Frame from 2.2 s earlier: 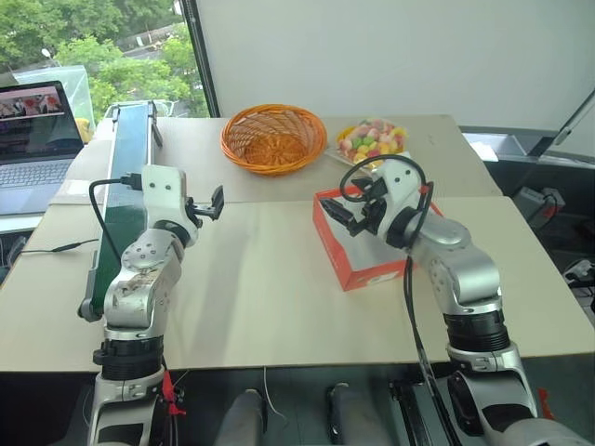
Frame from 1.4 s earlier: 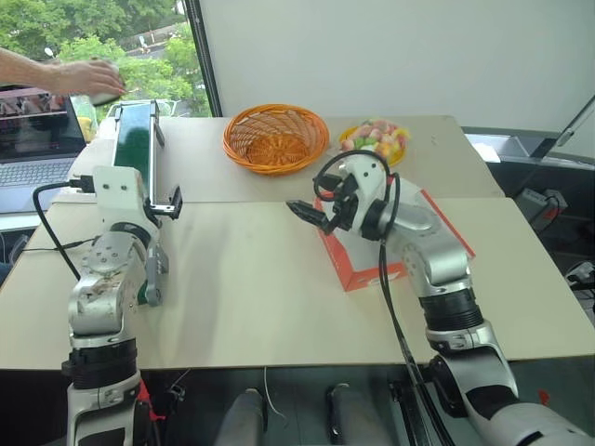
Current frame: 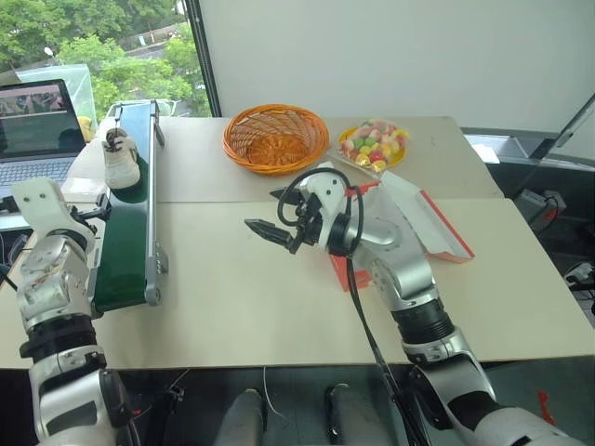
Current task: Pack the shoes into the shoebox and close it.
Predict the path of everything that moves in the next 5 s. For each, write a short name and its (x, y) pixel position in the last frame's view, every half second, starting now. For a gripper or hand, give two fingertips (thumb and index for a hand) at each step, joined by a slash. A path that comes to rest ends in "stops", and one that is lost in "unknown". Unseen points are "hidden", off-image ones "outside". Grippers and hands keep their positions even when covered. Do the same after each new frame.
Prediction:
white sneaker with brown laces: (121, 160) (114, 191) (130, 183) (200, 158) (298, 139) (319, 137) (331, 144) (359, 176) (380, 217) (386, 230) (385, 231)
left gripper: (54, 196)/(105, 194) (86, 198)/(124, 199) (113, 185)/(145, 189) (183, 166)/(210, 170) (282, 152)/(299, 154) (302, 150)/(321, 151) (281, 157)/(303, 156) (261, 171)/(284, 173) (275, 182)/(300, 191) (272, 183)/(299, 191) (221, 181)/(259, 186)
right gripper: (244, 221)/(270, 192) (250, 224)/(276, 196) (256, 227)/(281, 200) (275, 194)/(299, 176) (305, 135)/(327, 135) (316, 127)/(331, 129) (331, 135)/(341, 135) (357, 167)/(366, 163) (374, 212)/(382, 204) (371, 219)/(385, 206) (339, 201)/(362, 180)

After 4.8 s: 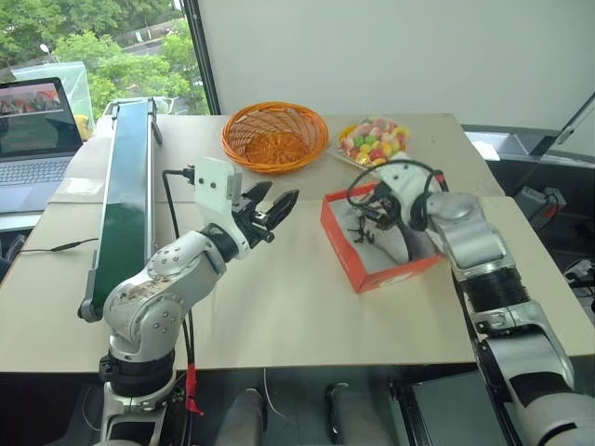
white sneaker with brown laces: hidden hidden (3, 135) (134, 105) (129, 126) (128, 147) (126, 171) (132, 189) (196, 167) (285, 137) (306, 137)
left gripper: (272, 182)/(299, 190) (145, 178)/(198, 178) (89, 201)/(147, 197) (87, 206)/(144, 203) (81, 202)/(136, 198) (67, 211)/(119, 208) (82, 205)/(128, 204) (108, 206)/(143, 210) (182, 180)/(210, 185) (271, 157)/(295, 162) (284, 159)/(316, 166)
right gripper: (359, 209)/(382, 190) (309, 189)/(332, 165) (264, 214)/(287, 182) (256, 217)/(279, 190) (255, 218)/(278, 191) (243, 224)/(266, 195) (243, 232)/(264, 201) (242, 238)/(262, 205) (265, 178)/(280, 167) (305, 93)/(313, 113) (312, 98)/(321, 114)

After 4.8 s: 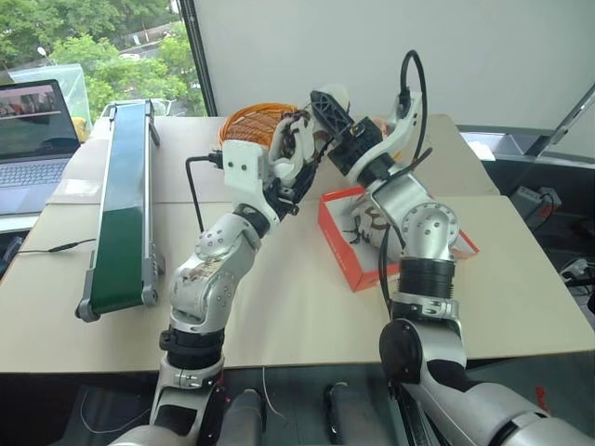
white sneaker with brown laces: (382, 230) (383, 230) (385, 230) (390, 230) (394, 230) (397, 230) (395, 229) (395, 229) (399, 230) (398, 228) (394, 227)
white sneaker with brown laces: (306, 137) (305, 138) (363, 181) (368, 210) (372, 234) (370, 234) (367, 234) (368, 236) (371, 238) (369, 238) (365, 237)
left gripper: (290, 158)/(316, 164) (276, 160)/(317, 169) (249, 200)/(284, 212) (260, 202)/(295, 215) (271, 202)/(307, 217) (277, 201)/(313, 216) (278, 198)/(314, 215) (277, 197)/(313, 214) (282, 199)/(317, 218) (294, 202)/(323, 227) (304, 204)/(328, 236)
right gripper: (311, 92)/(321, 113) (312, 107)/(322, 116) (351, 154)/(363, 151) (351, 190)/(363, 184) (348, 223)/(364, 209) (339, 190)/(361, 164) (359, 230)/(358, 205) (361, 244)/(355, 219) (387, 231)/(390, 217) (416, 243)/(423, 230) (434, 267)/(440, 248)

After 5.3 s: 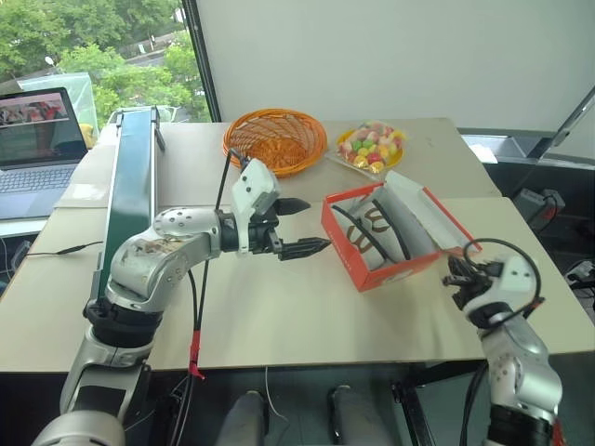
white sneaker with brown laces: (391, 226) (396, 222) (393, 217) (389, 208) (392, 209) (392, 209) (388, 207) (385, 206) (382, 206) (366, 203) (329, 199)
white sneaker with brown laces: (363, 237) (366, 233) (365, 230) (363, 223) (366, 224) (366, 224) (362, 222) (359, 221) (356, 221) (339, 217) (298, 209)
red shoebox with hinged lid: (386, 231) (390, 227) (388, 223) (385, 214) (386, 218) (386, 218) (382, 216) (379, 215) (376, 215) (360, 211) (323, 204)
left gripper: (311, 205)/(331, 242) (305, 205)/(328, 241) (305, 204)/(329, 240) (303, 201)/(327, 237) (303, 201)/(327, 236) (300, 202)/(325, 236) (299, 201)/(324, 235) (298, 200)/(323, 235) (298, 200)/(323, 234) (297, 198)/(322, 233) (296, 194)/(321, 230)
right gripper: (444, 281)/(451, 258) (447, 261)/(462, 246) (439, 250)/(452, 234) (426, 243)/(438, 214) (419, 243)/(423, 217) (453, 230)/(455, 207) (451, 237)/(451, 213) (436, 243)/(438, 223) (426, 236)/(432, 219) (408, 232)/(414, 216) (363, 242)/(364, 224)
human hand on the left: outside outside outside outside outside outside (17, 134)/(47, 184) (46, 115)/(103, 177) (59, 92)/(119, 150) (6, 85)/(76, 141) outside

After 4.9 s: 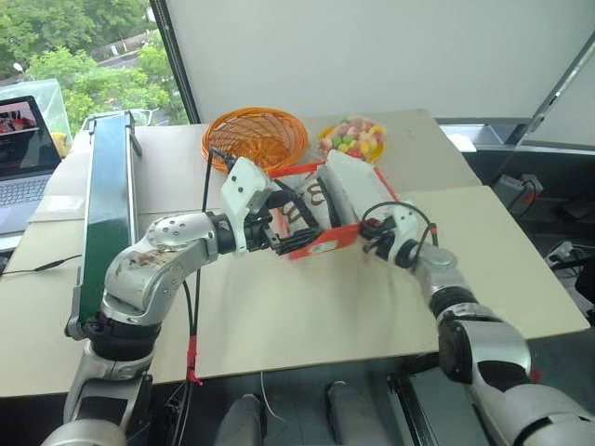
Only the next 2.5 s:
left gripper: (296, 194)/(321, 230) (296, 193)/(321, 229) (296, 193)/(321, 229) (281, 187)/(308, 221) (255, 194)/(285, 223) (244, 191)/(278, 217)
right gripper: (363, 243)/(363, 226) (364, 238)/(368, 218) (365, 226)/(370, 208) (296, 233)/(305, 226) (299, 167)/(310, 163) (304, 221)/(303, 196)

